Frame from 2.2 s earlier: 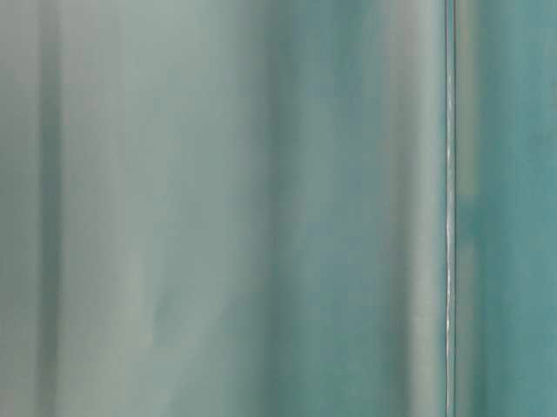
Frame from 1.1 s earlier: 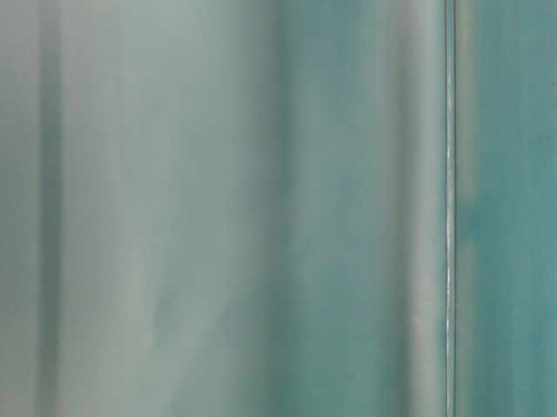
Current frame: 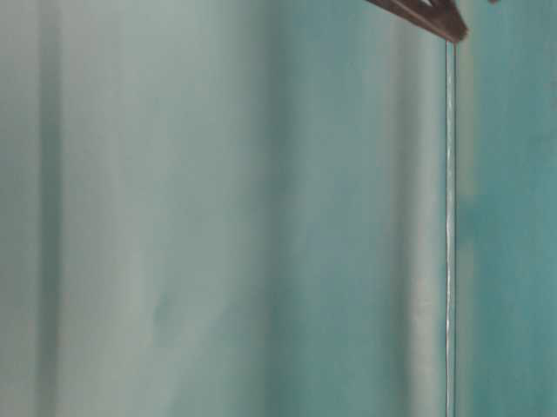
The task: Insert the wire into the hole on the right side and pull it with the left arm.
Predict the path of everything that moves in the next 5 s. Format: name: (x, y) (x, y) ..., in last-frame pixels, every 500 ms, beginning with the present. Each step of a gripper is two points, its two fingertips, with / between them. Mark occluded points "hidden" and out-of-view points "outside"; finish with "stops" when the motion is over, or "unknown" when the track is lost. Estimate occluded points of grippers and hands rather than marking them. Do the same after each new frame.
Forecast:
thin white wire: hidden hidden hidden hidden hidden hidden hidden hidden hidden (510, 112) (464, 98)
right gripper: (460, 38)/(494, 1) outside outside outside outside outside outside outside outside (511, 118)/(520, 108) (464, 101)/(475, 91)
left gripper: outside outside (496, 408)/(530, 415) (496, 408)/(530, 415) (496, 408)/(530, 415) (496, 408)/(530, 415) (496, 408)/(530, 415) (496, 408)/(530, 415) (495, 406)/(529, 415) (481, 393)/(514, 413) (463, 376)/(496, 406)

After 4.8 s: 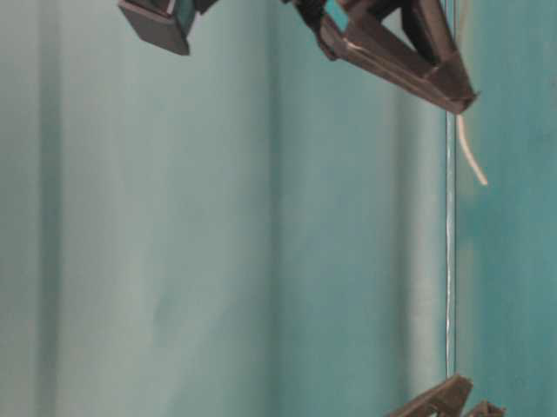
thin white wire: (460, 104) (471, 89) (477, 73) (519, 74) hidden hidden hidden hidden hidden hidden hidden
right gripper: (460, 110)/(471, 101) (471, 85)/(481, 75) (478, 46)/(492, 35) (520, 35)/(534, 23) outside outside outside outside outside outside outside
left gripper: (466, 379)/(499, 407) (458, 371)/(492, 403) (513, 350)/(545, 386) (551, 338)/(555, 375) outside outside outside outside outside outside outside

